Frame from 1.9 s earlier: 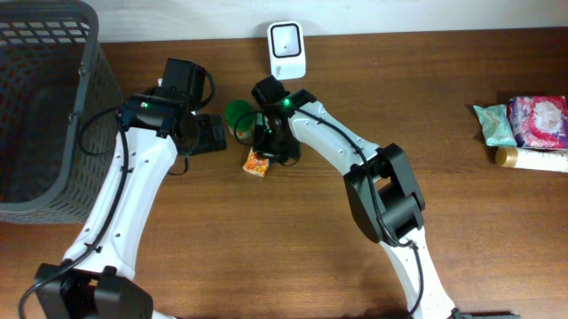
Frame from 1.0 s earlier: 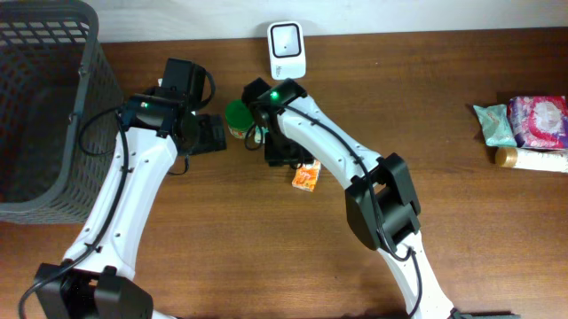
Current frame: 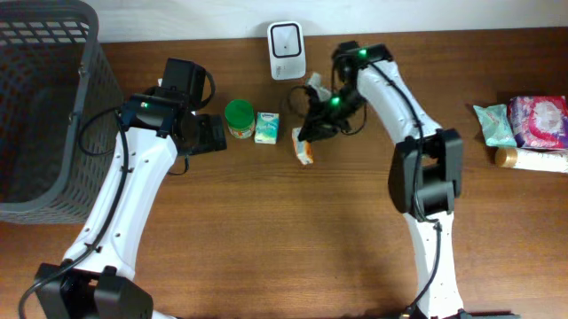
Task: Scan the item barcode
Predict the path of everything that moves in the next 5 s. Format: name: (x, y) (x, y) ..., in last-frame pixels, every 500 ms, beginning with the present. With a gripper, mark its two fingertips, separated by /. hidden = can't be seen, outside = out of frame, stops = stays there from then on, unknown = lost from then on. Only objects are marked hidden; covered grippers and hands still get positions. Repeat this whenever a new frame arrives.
small orange packet: (303, 146) (312, 156) (316, 160) (313, 135) (307, 92) (304, 37) hidden hidden hidden (511, 81) (511, 81)
small teal tissue pack: (266, 128) (266, 128) (266, 128) (266, 128) (266, 128) (266, 128) (266, 128) (266, 128) (266, 128) (269, 133) (274, 145)
robot's right gripper: (299, 142)/(299, 142) (348, 139)/(360, 145) (315, 158)/(333, 154) (308, 142)/(308, 142) (312, 97)/(312, 97) (315, 41)/(315, 41) (323, 41)/(324, 40) (509, 98)/(521, 101) (377, 77)/(412, 83) (270, 119)/(295, 122) (281, 143)/(281, 143)

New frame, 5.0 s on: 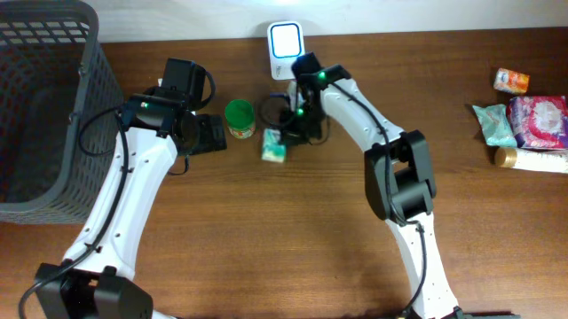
small teal tissue pack: (274, 145) (311, 152) (283, 177) (283, 178) (312, 135) (320, 95) hidden hidden hidden (495, 90) (495, 90)
robot's right gripper: (281, 143)/(281, 143) (322, 149)/(338, 152) (291, 167)/(306, 165) (285, 178)/(303, 173) (291, 152)/(291, 152) (329, 86)/(329, 86) (331, 83)/(332, 83) (298, 34)/(298, 34) (481, 59)/(481, 59) (497, 76)/(519, 81) (310, 84)/(343, 86)

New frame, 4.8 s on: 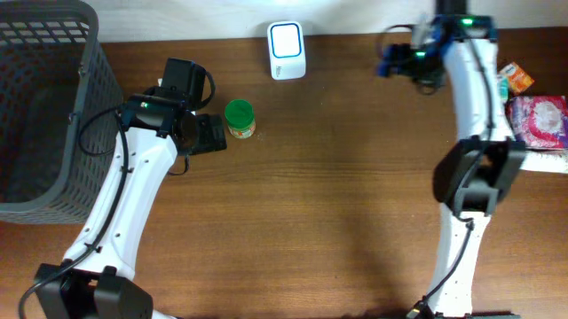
green-lidded jar: (240, 119) (240, 119) (240, 119) (242, 119) (264, 117) (285, 116) (285, 116) (286, 116) (301, 113) (301, 101) (298, 86)
robot's right gripper: (382, 72)/(415, 79) (241, 83)/(276, 80) (219, 112)/(256, 105) (224, 113)/(257, 107) (254, 124)/(280, 116) (264, 111)/(297, 102) (272, 109)/(302, 109) (272, 103)/(300, 114) (283, 107)/(302, 117) (327, 63)/(332, 84) (306, 57)/(311, 76)

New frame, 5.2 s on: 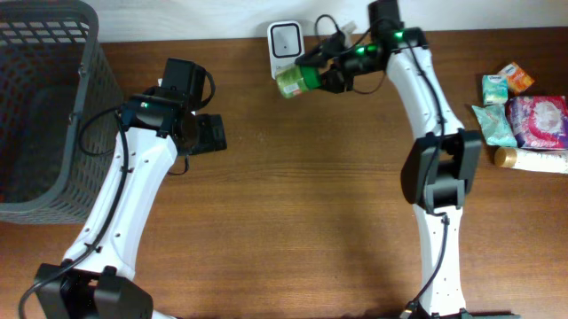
green-lidded jar: (297, 81) (288, 23) hidden (479, 89) (477, 89) stops
robot's right gripper: (297, 65)/(306, 80) (283, 14)/(301, 13) (281, 12)/(301, 6) (455, 42)/(479, 45) (461, 76)/(500, 84) (515, 76)/outside (465, 234)/(526, 244) (448, 239)/(506, 248) (399, 197)/(448, 185) (403, 188)/(453, 179) (406, 191)/(451, 191)

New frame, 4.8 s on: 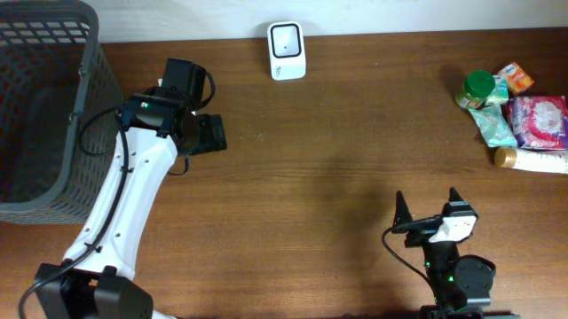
robot's left gripper: (164, 148)/(211, 139) (164, 148)/(211, 139) (164, 148)/(211, 139) (164, 148)/(211, 139) (161, 164)/(209, 155) (175, 189)/(220, 192) (171, 196)/(217, 201) (142, 204)/(190, 201) stops

